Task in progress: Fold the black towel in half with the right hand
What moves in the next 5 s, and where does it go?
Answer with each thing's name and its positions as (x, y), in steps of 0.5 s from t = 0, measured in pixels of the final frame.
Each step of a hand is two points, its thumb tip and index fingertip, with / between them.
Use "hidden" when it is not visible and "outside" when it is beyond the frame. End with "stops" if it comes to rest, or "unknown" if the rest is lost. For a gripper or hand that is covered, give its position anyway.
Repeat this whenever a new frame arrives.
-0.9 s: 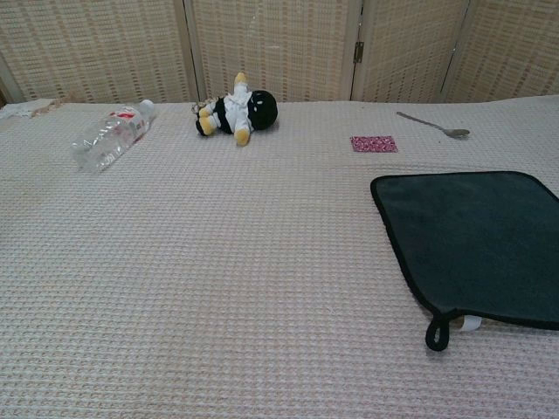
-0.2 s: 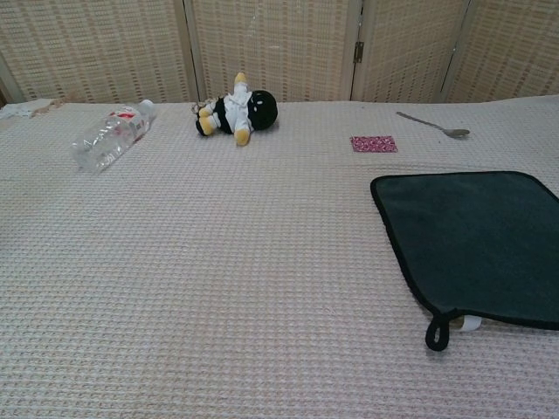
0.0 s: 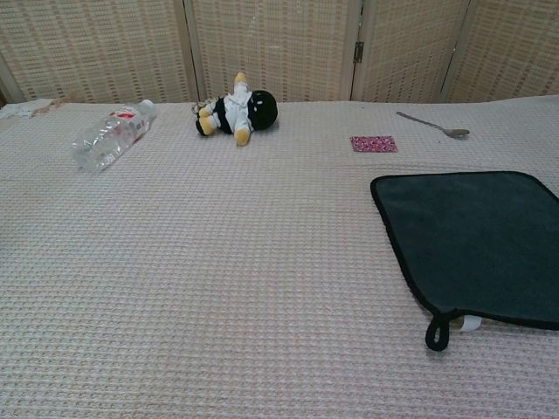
black and yellow towel: (492, 246) (492, 246) (492, 246) (492, 246) (492, 246) (492, 245) (493, 244) (497, 251) (501, 267) (502, 274) (503, 276)
right robot hand: outside (507, 139)/(488, 122) (467, 160)/(456, 151) (456, 177)/(444, 168) (450, 182)/(444, 173) (452, 181)/(449, 174) (458, 181)/(453, 173) (488, 213)/(484, 206) (520, 256)/(512, 247) (534, 278)/(524, 269) (543, 293)/(532, 285)

